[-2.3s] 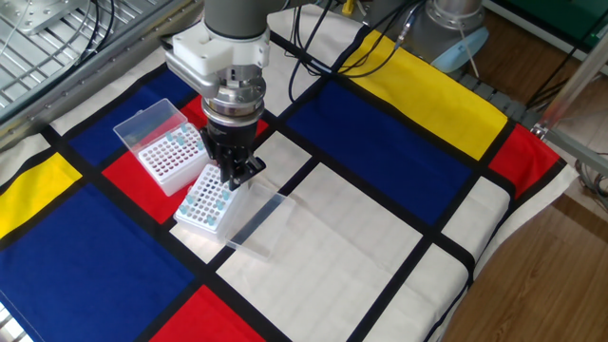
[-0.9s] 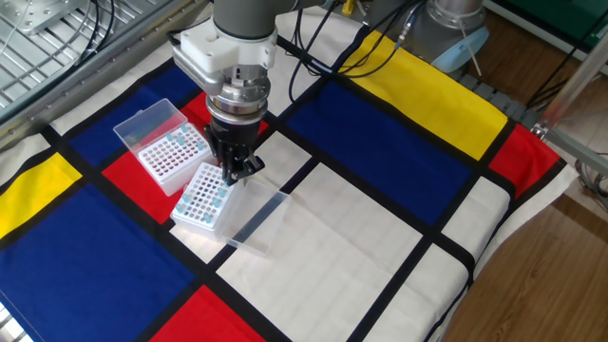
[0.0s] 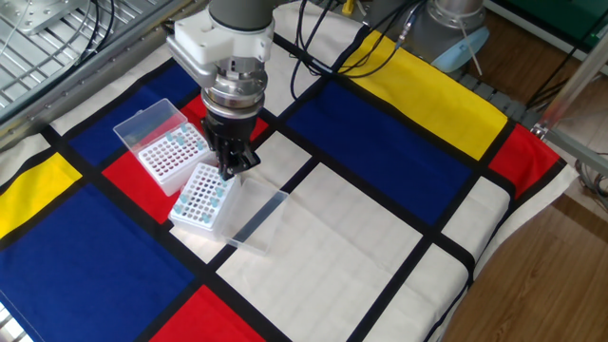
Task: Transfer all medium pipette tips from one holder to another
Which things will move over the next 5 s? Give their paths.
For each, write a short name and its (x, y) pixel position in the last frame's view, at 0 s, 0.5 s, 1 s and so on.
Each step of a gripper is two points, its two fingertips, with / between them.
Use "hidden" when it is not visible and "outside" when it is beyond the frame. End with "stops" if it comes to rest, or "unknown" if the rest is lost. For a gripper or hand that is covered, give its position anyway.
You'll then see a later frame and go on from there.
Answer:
light blue pipette tip: (224, 181) (220, 177) (216, 170) (213, 162) (195, 148) (185, 139) (183, 140) (182, 142) (184, 144) stops
gripper: (229, 177)/(226, 173) (224, 171)/(221, 167) (220, 162)/(217, 158) (215, 154)/(212, 150) (200, 140)/(196, 137) (186, 130)/(182, 127) (180, 130)/(177, 127) (183, 134)/(180, 130) (187, 136)/(184, 133) stops

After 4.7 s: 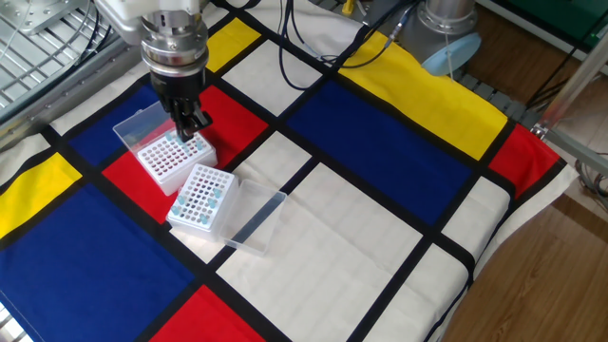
gripper: (188, 139)/(185, 135) (187, 140)/(184, 137) (188, 137)/(185, 134) (188, 135)/(185, 132) (188, 135)/(185, 132) (187, 139)/(184, 136) (189, 144)/(185, 141) (192, 145)/(187, 140) (195, 143)/(187, 137) (192, 141)/(189, 138) (186, 151)/(182, 147)

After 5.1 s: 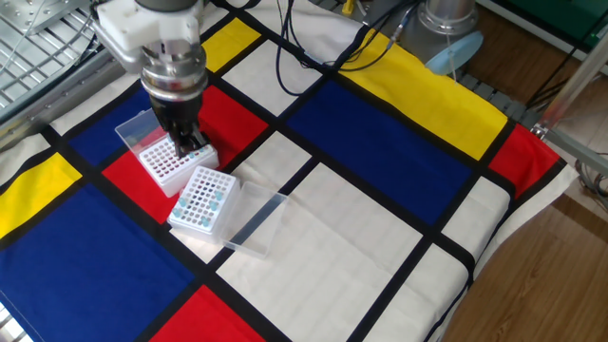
white tip holder with clear lid: (223, 211) (223, 211) (223, 211) (223, 211) (223, 211) (226, 212) (229, 213) (235, 216) (241, 219) (247, 223) (247, 223)
light blue pipette tip: (219, 196) (219, 196) (219, 196) (219, 196) (219, 196) (222, 197) (225, 197) (230, 200) (236, 203) (241, 207) (241, 207)
gripper: (185, 154)/(182, 151) (188, 174)/(185, 171) (184, 183)/(181, 180) (179, 188)/(175, 185) (179, 190)/(175, 187) (183, 190)/(180, 187) (190, 187)/(187, 184) (197, 185)/(194, 182) (205, 185)/(202, 182) (210, 188)/(207, 185) (210, 188)/(207, 185)

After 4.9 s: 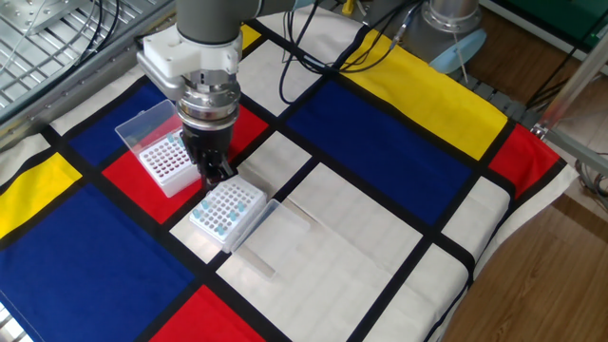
gripper: (211, 189)/(208, 186) (206, 181)/(203, 178) (212, 179)/(209, 175) (220, 186)/(213, 179) (229, 197)/(220, 187) (234, 204)/(224, 194) (237, 210)/(228, 199) (245, 211)/(234, 199) (248, 211)/(237, 199) stops

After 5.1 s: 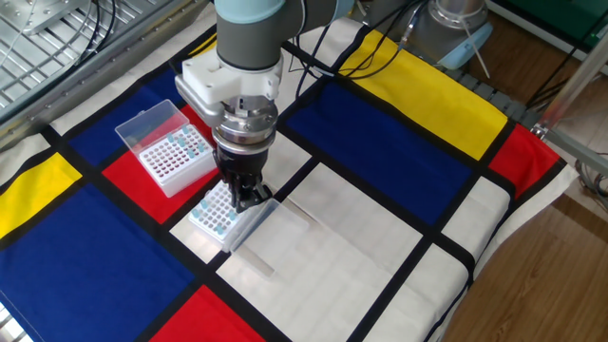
light blue pipette tip: (239, 207) (237, 207) (233, 205) (230, 201) (227, 195) (217, 184) (207, 174) (190, 164) (179, 161) (172, 160) (168, 161)
gripper: (243, 210)/(238, 204) (241, 207)/(238, 204) (238, 204)/(235, 200) (234, 198)/(232, 194) (230, 188)/(228, 184) (227, 179)/(225, 175) (212, 167)/(209, 163) (189, 155)/(186, 151) (177, 152)/(174, 149) (169, 151)/(166, 148) (166, 153)/(163, 150)

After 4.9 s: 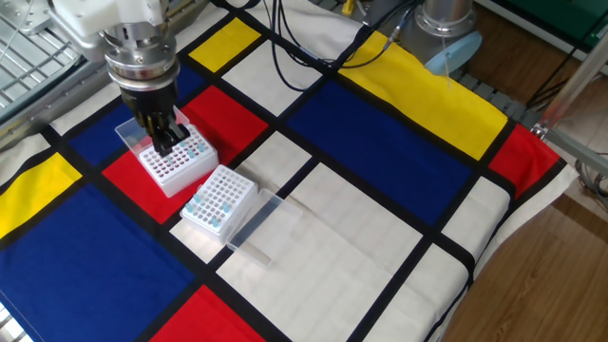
light blue pipette tip: (168, 161) (169, 164) (171, 162) (173, 159) (175, 158) (177, 157) (177, 157) (177, 160) (182, 161) stops
gripper: (167, 152)/(163, 149) (168, 157)/(164, 154) (169, 156)/(166, 153) (171, 151)/(168, 148) (174, 151)/(171, 148) (176, 149)/(173, 146) (176, 149)/(173, 146) (176, 152)/(173, 149) (181, 154)/(177, 151) (186, 152)/(179, 147) (189, 152)/(180, 145)

